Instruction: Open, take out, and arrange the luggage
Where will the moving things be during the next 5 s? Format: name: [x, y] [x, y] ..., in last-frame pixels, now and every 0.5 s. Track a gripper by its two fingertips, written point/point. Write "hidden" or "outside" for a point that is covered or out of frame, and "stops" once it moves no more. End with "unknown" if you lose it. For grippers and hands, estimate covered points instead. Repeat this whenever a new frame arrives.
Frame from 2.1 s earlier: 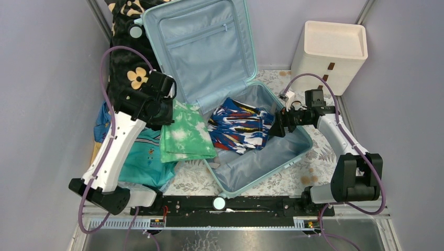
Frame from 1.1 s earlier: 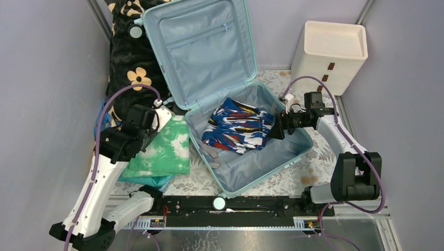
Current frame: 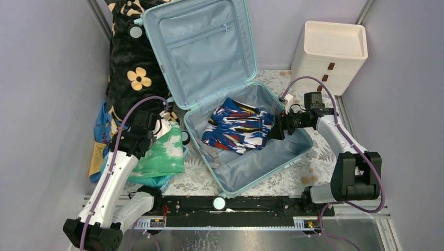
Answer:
green tie-dye cloth: [153, 150] [149, 150] stops
robot's left gripper: [131, 142]/[132, 142] [117, 128]/[133, 142] [147, 114]/[170, 115] [165, 143]/[180, 138] [166, 148]/[183, 145] [167, 151]/[179, 149] [165, 152]/[179, 152] [169, 152]/[171, 152] [168, 153]/[173, 154] [164, 140]/[185, 141] [193, 120]/[211, 121]

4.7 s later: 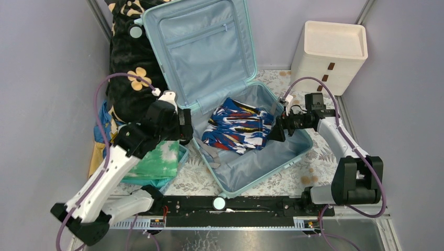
robot's left gripper: [172, 130]/[193, 131] [206, 114]/[223, 116] [205, 114]/[219, 113] [207, 121]/[222, 119] [213, 126]/[226, 125] [218, 124]/[230, 121] [207, 123]/[224, 123] [211, 126]/[224, 124] [219, 126]/[223, 125] [219, 122]/[224, 121] [195, 103]/[212, 105]
robot's right gripper: [267, 137]/[273, 128] [253, 131]/[255, 128] [258, 133]/[260, 132] [261, 133]/[263, 132] [262, 134]/[264, 133] [263, 134]/[264, 133] [263, 134]/[264, 133] [263, 134]/[264, 133] [263, 134]/[264, 133] [263, 134]/[264, 133] [251, 136]/[256, 122]

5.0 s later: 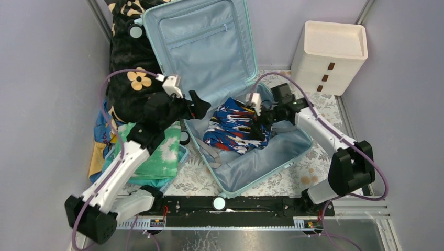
blue multicolour patterned garment: [237, 127] [238, 126] [239, 124] [242, 124] [245, 124] [247, 124] [248, 123] [250, 123] [247, 122] [232, 127] [206, 130]
robot's left gripper: [193, 102]/[210, 104] [183, 106]/[199, 106] [183, 109]/[199, 109] [189, 114]/[203, 112] [201, 121]/[214, 114] [214, 125]/[224, 111] [220, 127]/[228, 111] [231, 120]/[234, 114] [235, 115]/[236, 113] [229, 116]/[230, 115] [203, 116]/[205, 116]
robot's right gripper: [248, 138]/[252, 123] [228, 155]/[230, 137] [230, 149]/[233, 134] [232, 138]/[233, 138] [246, 130]/[246, 130] [248, 128]/[248, 128] [248, 127]/[248, 127] [248, 128]/[248, 128] [247, 137]/[249, 128] [257, 131]/[259, 119] [258, 130]/[260, 119]

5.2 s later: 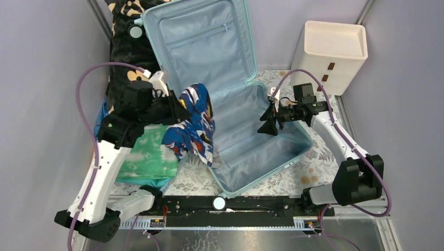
blue multicolour patterned garment: [191, 127] [176, 133] [166, 134] [163, 141] [156, 145] [154, 147] [153, 147] [149, 147] [144, 149] stops
robot's left gripper: [188, 115]/[191, 114] [171, 122]/[174, 122] [153, 125]/[156, 124] [141, 133]/[144, 132] [115, 145]/[127, 137] [103, 124]/[116, 106] [164, 126]/[179, 118] [133, 146]/[134, 143] [125, 151]/[126, 132] [147, 118]/[152, 101] [188, 62]/[195, 57]
robot's right gripper: [258, 131]/[260, 120] [257, 131]/[260, 120] [257, 132]/[259, 121] [257, 132]/[259, 121] [257, 133]/[258, 122] [257, 133]/[258, 123] [257, 134]/[258, 123] [257, 135]/[258, 125] [257, 136]/[258, 126] [262, 127]/[264, 117] [282, 111]/[291, 101]

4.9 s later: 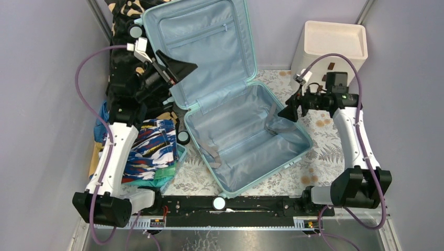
robot's left gripper: [188, 70]/[196, 64] [172, 15]/[179, 10] [187, 16]/[189, 6] [178, 19]/[179, 13] [200, 83]/[209, 89] [203, 99]/[215, 106] [203, 99]/[215, 107] [201, 101]/[214, 111] [183, 72]/[200, 78] [167, 69]/[186, 76] [168, 71]/[187, 78]
robot's right gripper: [278, 114]/[285, 103] [297, 102]/[310, 95] [299, 105]/[311, 99] [307, 102]/[321, 98] [321, 79]/[333, 78] [332, 66]/[340, 68] [317, 84]/[325, 83] [283, 129]/[285, 121] [303, 90]/[319, 78] [314, 66]/[332, 62] [318, 64]/[338, 64]

